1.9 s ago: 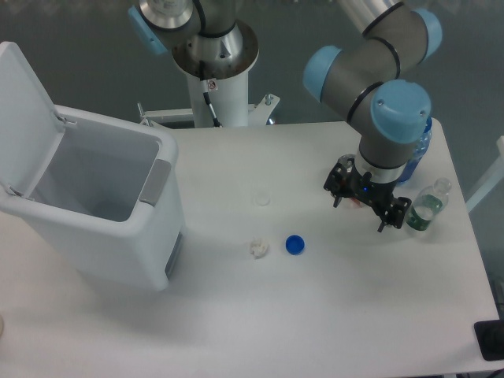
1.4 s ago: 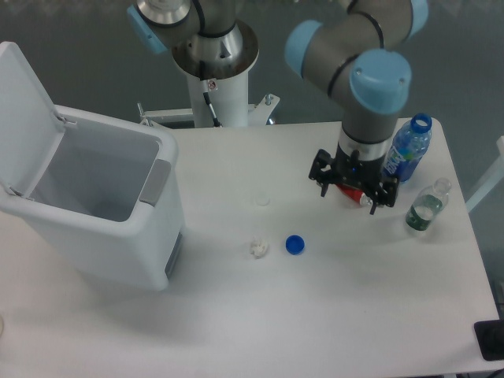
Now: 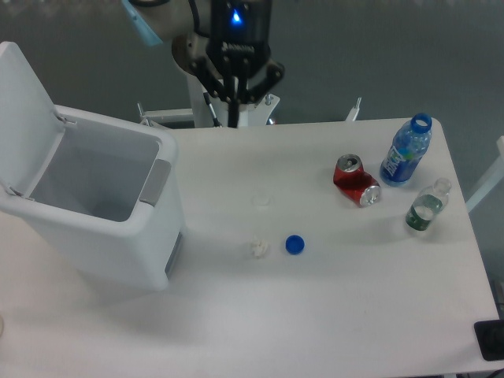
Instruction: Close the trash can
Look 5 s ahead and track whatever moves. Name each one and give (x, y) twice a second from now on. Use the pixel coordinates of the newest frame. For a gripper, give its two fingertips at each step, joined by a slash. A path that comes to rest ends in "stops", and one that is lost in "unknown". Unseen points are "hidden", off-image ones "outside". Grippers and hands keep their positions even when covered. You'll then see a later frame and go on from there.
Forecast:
gripper: (233, 124)/(229, 124) (161, 96)/(159, 96) (90, 69)/(88, 68) (49, 49)/(47, 49) outside outside outside outside outside outside outside

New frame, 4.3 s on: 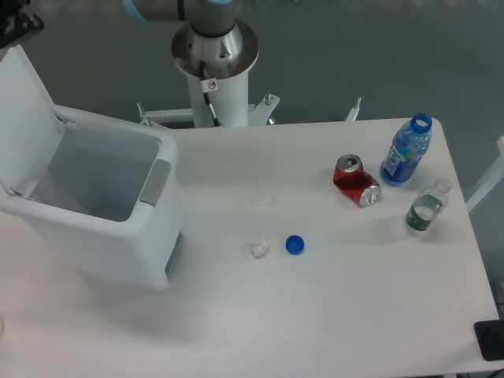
white trash can lid: (17, 120) (20, 120) (22, 121) (25, 122) (27, 123) (30, 124) (36, 128) (44, 132) (53, 138) (61, 144) (69, 149)
gripper: outside outside outside outside (6, 73)/(4, 72) (12, 73)/(11, 72) (27, 80)/(26, 79) (50, 91)/(49, 91) (69, 98)/(68, 98) (80, 118)/(79, 117) (97, 129)/(96, 129)

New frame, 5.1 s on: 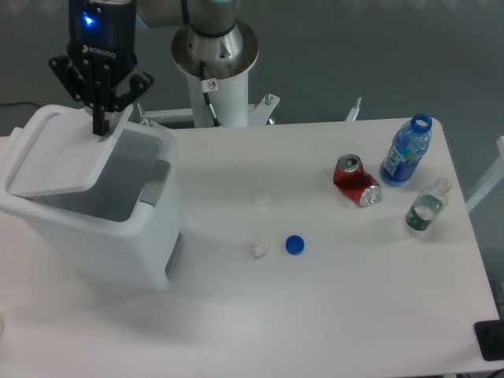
white trash can lid: (70, 150) (76, 156) (79, 159) (82, 163) stops
gripper: (102, 131)/(101, 131) (118, 146)/(117, 146) (122, 156)/(121, 156) (130, 166)/(129, 166) (139, 176)/(138, 176) (139, 175)/(138, 175) (138, 175)/(137, 175) (137, 176)/(136, 176) (137, 178)/(136, 178) (138, 173)/(133, 172) (183, 171)/(135, 163)

